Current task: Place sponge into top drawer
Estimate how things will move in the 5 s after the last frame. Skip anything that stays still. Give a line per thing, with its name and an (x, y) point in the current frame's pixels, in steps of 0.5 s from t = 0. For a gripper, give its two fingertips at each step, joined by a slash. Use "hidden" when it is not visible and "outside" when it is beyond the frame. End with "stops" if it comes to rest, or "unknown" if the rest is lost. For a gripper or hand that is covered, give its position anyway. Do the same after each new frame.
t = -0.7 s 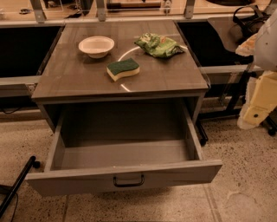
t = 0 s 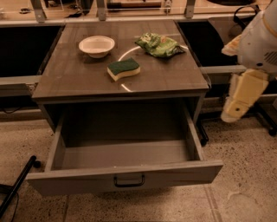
robot gripper with yellow fingers: (227, 119)/(223, 51) (197, 106)/(194, 50) (186, 102)/(184, 49) (167, 90)/(168, 42) (153, 84)/(154, 41) (141, 82)/(141, 42) (129, 80)/(129, 43) (126, 82)/(124, 47) (125, 85)/(123, 51) (124, 84)/(122, 56) (123, 78)/(121, 65)

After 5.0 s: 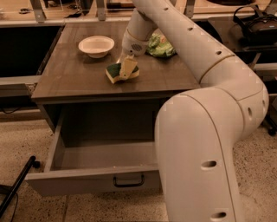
green and yellow sponge: (122, 72) (127, 77) (131, 83) (134, 88) (135, 94) (137, 112) (135, 122) (132, 129) (130, 134) (130, 137) (132, 139)
robot gripper with yellow fingers: (123, 78)/(121, 65) (127, 84)/(125, 70) (130, 89)/(130, 75) (133, 95)/(133, 81) (134, 101)/(134, 86) (135, 119)/(136, 104) (130, 130)/(133, 114) (126, 136)/(130, 121) (125, 141)/(129, 126) (125, 144)/(129, 128) (126, 146)/(131, 129)

